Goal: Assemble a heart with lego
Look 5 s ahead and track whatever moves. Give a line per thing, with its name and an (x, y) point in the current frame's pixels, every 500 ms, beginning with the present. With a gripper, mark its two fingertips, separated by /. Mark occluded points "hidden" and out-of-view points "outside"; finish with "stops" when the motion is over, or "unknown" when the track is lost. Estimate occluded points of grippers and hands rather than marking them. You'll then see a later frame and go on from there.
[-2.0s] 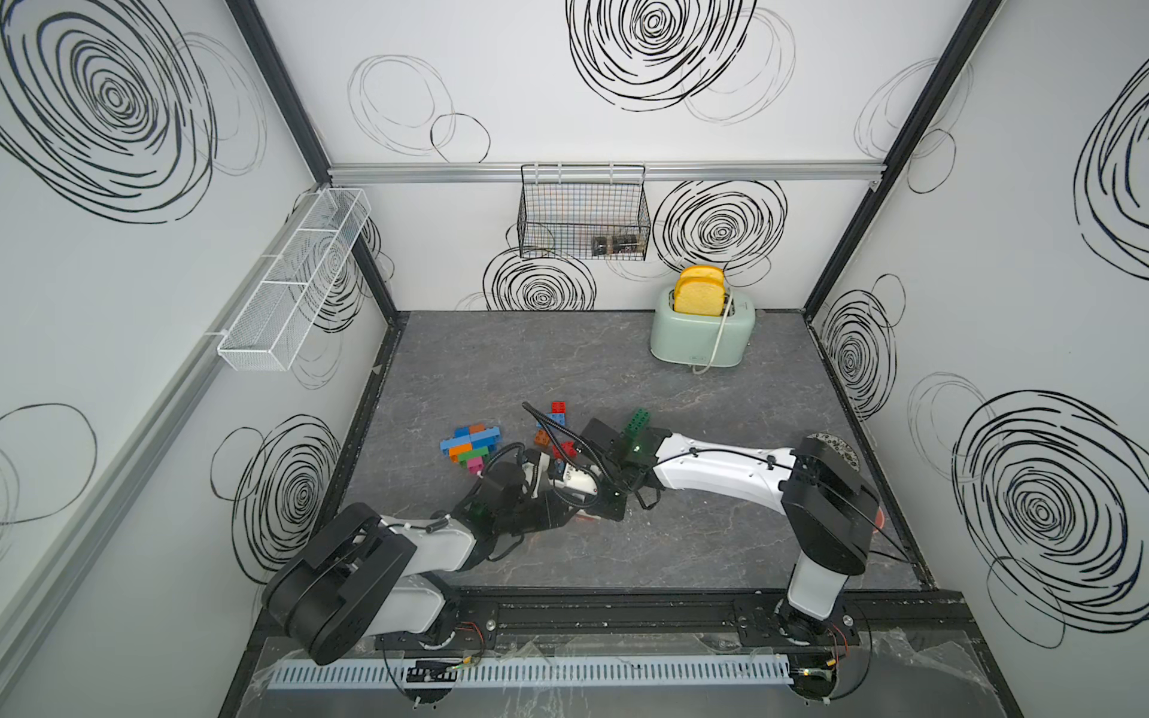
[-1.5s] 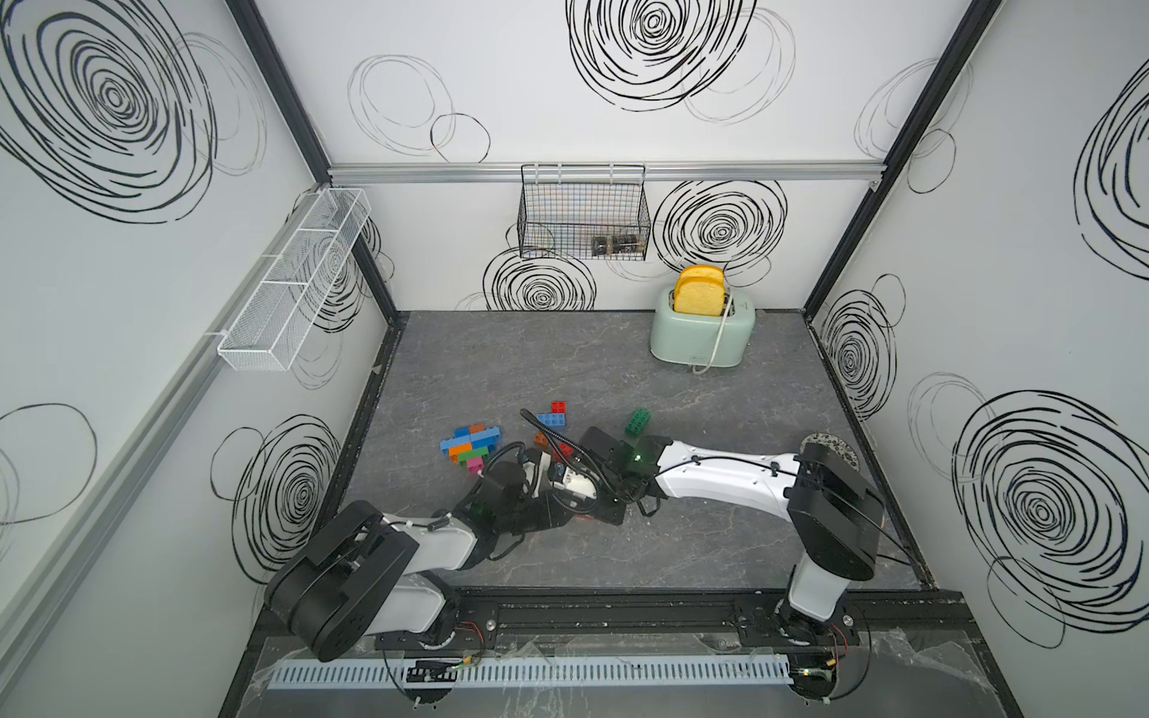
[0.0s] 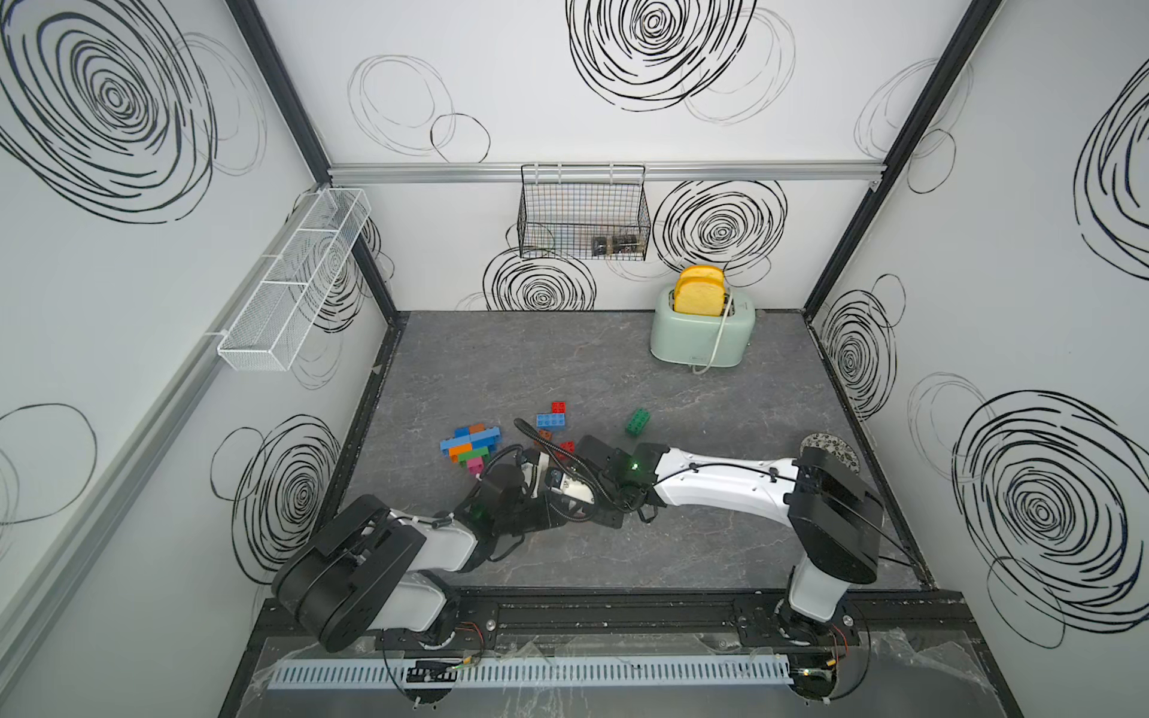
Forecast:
red lego brick: (564, 451) (564, 451) (564, 451) (564, 451) (564, 451) (564, 451) (564, 451) (564, 451) (558, 457) (548, 470) (552, 469)
left gripper: (574, 499)/(573, 515) (574, 499)/(573, 513) (574, 499)/(573, 513) (574, 499)/(573, 513) (572, 495)/(571, 508) (561, 488)/(562, 498) (550, 482)/(552, 490) (548, 481)/(549, 488) stops
right gripper: (594, 519)/(618, 528) (592, 510)/(614, 517) (592, 512)/(614, 519) (592, 512)/(615, 519) (587, 513)/(613, 520) (583, 491)/(608, 499) (578, 468)/(601, 477) (567, 469)/(591, 478) (557, 466)/(580, 473) (551, 476)/(573, 481) (551, 476)/(573, 482)

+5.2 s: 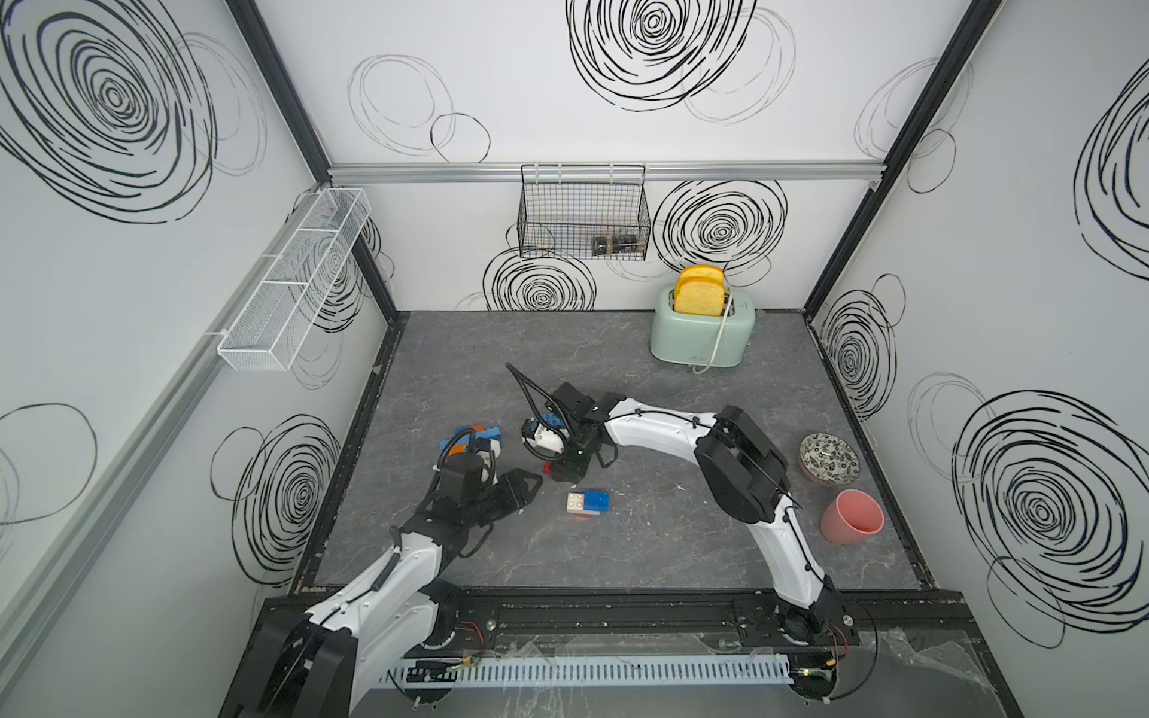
red lego brick: (553, 468) (555, 467) (558, 465) (563, 476) (567, 490) hidden (568, 490) stops
right gripper: (551, 476)/(573, 483) (556, 474)/(578, 481) (561, 472)/(584, 480) (570, 487)/(593, 493) (579, 506)/(603, 512) stops

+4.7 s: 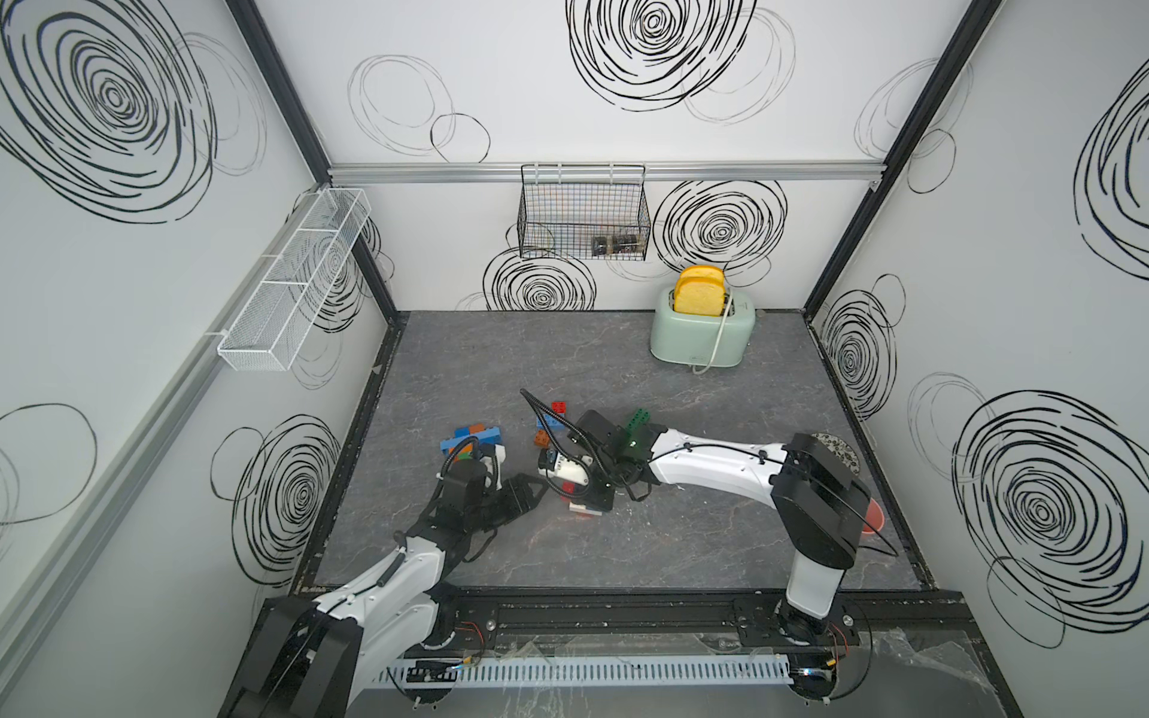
left gripper: (544, 481)/(546, 488) (556, 487)/(558, 496) (569, 496)/(569, 509) (572, 497)/(571, 512) (576, 499)/(574, 515) (579, 500)/(577, 515) (577, 495)/(576, 508) (573, 485)/(573, 495) (569, 476)/(569, 483) (556, 470)/(556, 476) (553, 470)/(555, 476)
right gripper: (578, 503)/(603, 510) (579, 504)/(604, 511) (582, 510)/(607, 518) (587, 514)/(610, 523) (593, 518)/(616, 528) (594, 521)/(620, 532) (598, 511)/(624, 523) (603, 491)/(629, 507) (609, 472)/(634, 490) (640, 442)/(656, 460) (632, 425)/(644, 441)

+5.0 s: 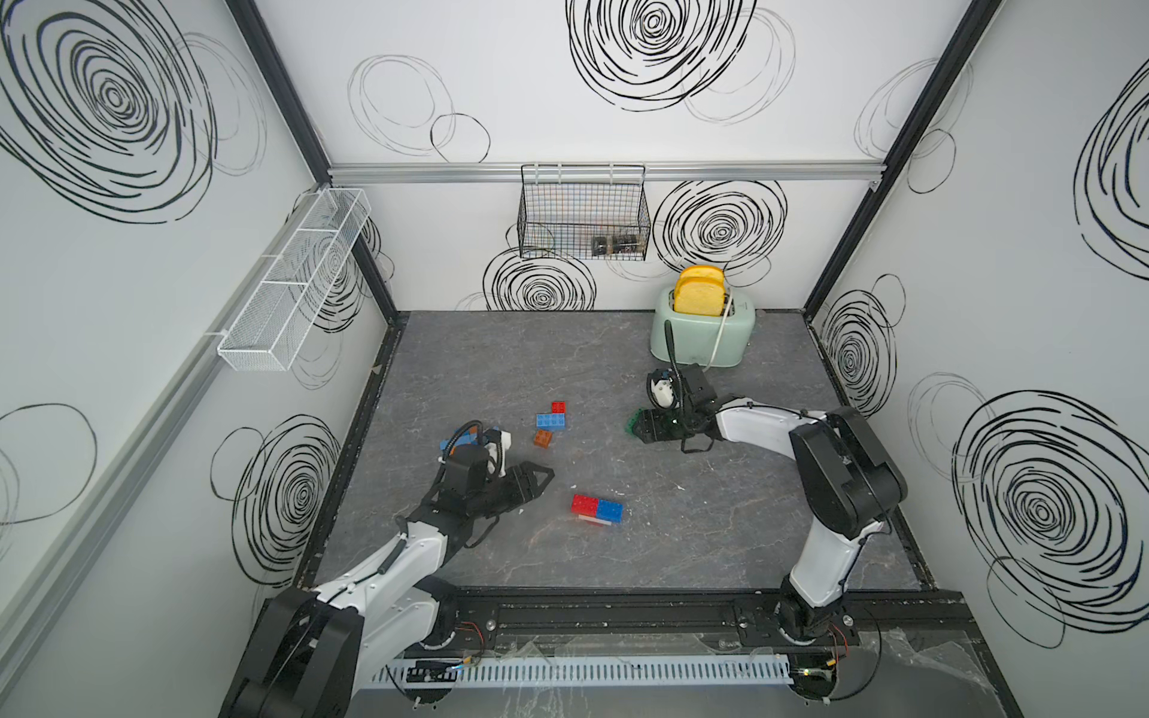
green lego brick: (637, 422) hidden hidden hidden hidden hidden hidden (652, 492) hidden hidden hidden
left gripper: (553, 470)/(555, 476) (553, 470)/(553, 476) (553, 470)/(554, 476) (564, 478)/(564, 485) (571, 481)/(571, 488) (573, 481)/(573, 488) (573, 481)/(573, 488) (581, 490)/(579, 499) (589, 501)/(585, 514) stops
right gripper: (634, 425)/(646, 442) (605, 420)/(616, 434) (614, 440)/(626, 451) (635, 468)/(648, 480) (639, 495)/(653, 506) (636, 492)/(650, 504) (634, 490)/(648, 501) (634, 492)/(651, 503) (634, 502)/(652, 511) (626, 514)/(646, 521) (619, 515)/(640, 521)

